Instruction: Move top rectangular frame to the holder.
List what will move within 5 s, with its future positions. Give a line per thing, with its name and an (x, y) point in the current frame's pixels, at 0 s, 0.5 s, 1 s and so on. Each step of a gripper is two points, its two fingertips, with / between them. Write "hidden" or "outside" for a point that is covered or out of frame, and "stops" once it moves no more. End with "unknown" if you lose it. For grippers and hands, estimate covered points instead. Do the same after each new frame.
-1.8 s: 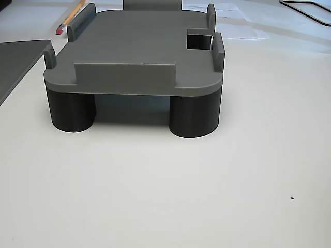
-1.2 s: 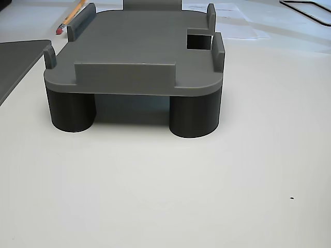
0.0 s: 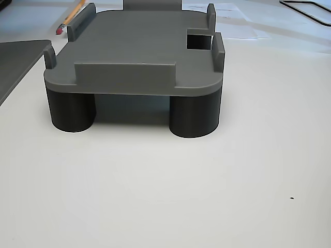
black rectangular frame with tan adhesive backing: hidden hidden hidden hidden hidden (143, 0) (142, 5) (143, 11) (145, 12) (146, 12) (144, 16)
black robot gripper: outside outside outside outside outside (65, 19)/(78, 15) (64, 25)/(76, 20) (64, 31)/(76, 26) (67, 33)/(79, 27) (68, 33)/(80, 27) (66, 35)/(78, 31)

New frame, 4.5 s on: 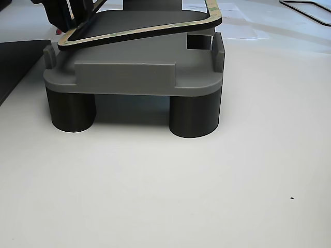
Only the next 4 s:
black rectangular frame with tan adhesive backing: (146, 12) (144, 16) (142, 19) (141, 25) (141, 32) (140, 39) stops
black robot gripper: (68, 33)/(80, 27) (66, 35)/(78, 31) (64, 38)/(77, 34) (61, 38)/(79, 33) (55, 36)/(85, 29) (50, 34)/(91, 25) outside outside outside

